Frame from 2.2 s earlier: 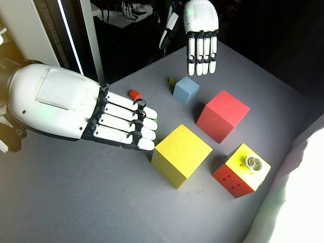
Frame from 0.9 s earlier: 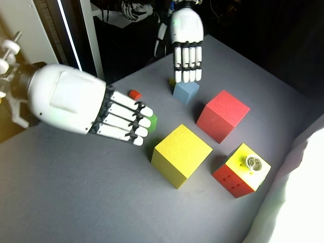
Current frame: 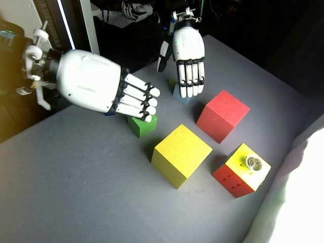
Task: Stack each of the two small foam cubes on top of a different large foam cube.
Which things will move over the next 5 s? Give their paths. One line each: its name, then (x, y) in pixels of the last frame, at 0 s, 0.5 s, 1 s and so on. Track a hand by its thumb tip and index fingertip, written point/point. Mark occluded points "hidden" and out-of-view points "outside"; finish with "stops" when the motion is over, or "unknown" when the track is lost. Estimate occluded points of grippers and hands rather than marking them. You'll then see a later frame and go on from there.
small green foam cube: (142, 121) (142, 121) (142, 121) (142, 121) (142, 121) hidden hidden hidden hidden hidden (168, 95)
small light blue foam cube: (186, 91) (186, 91) (186, 91) (186, 91) (186, 91) (186, 90) (185, 90) (185, 89) (188, 86) (195, 80) (204, 77)
left white robot hand: (124, 93)/(159, 94) (132, 99)/(167, 99) (134, 104)/(170, 104) (133, 109)/(170, 109) (135, 113)/(172, 117) (133, 114)/(168, 119) (132, 112)/(163, 117) (132, 110)/(157, 115) (137, 102)/(161, 105) (151, 90)/(178, 90) (164, 92)/(194, 92)
right white robot hand: (159, 71)/(183, 97) (165, 76)/(189, 102) (169, 79)/(193, 104) (172, 82)/(196, 105) (173, 82)/(197, 105) (174, 83)/(198, 105) (176, 82)/(195, 102) (178, 81)/(192, 100) (182, 77)/(195, 96) (188, 69)/(203, 90) (196, 67)/(212, 87)

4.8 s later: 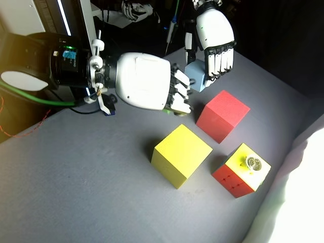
small green foam cube: (168, 95) hidden hidden hidden hidden hidden hidden hidden hidden (201, 134) (201, 136)
small light blue foam cube: (198, 75) (211, 80) (219, 86) (223, 93) (226, 98) (228, 99) (228, 99) stops
left white robot hand: (158, 86)/(188, 86) (174, 101)/(203, 102) (182, 112)/(212, 114) (186, 121)/(216, 125) (190, 128)/(219, 133) (189, 129)/(218, 134) (188, 130)/(218, 136) (187, 127)/(226, 137) (186, 125)/(235, 139) (184, 123)/(240, 142) (180, 123)/(242, 149)
right white robot hand: (191, 65)/(207, 86) (204, 69)/(221, 90) (211, 75)/(229, 96) (216, 81)/(233, 103) (219, 87)/(236, 109) (220, 87)/(237, 110) (221, 88)/(239, 111) (217, 90)/(242, 113) (213, 92)/(245, 116) (210, 94)/(246, 117) (209, 93)/(245, 117)

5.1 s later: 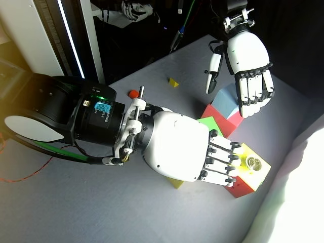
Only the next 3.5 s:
left white robot hand: (179, 123)/(242, 150) (172, 112)/(248, 145) (151, 134)/(226, 150) (112, 163)/(188, 177) (109, 154)/(181, 167) (110, 146)/(177, 158) (114, 135)/(176, 145) (115, 132)/(175, 142)
right white robot hand: (209, 93)/(245, 117) (209, 91)/(246, 114) (214, 89)/(251, 111) (220, 86)/(262, 107) (223, 81)/(270, 99) (216, 70)/(260, 87) (200, 55)/(238, 73) (184, 54)/(214, 78)

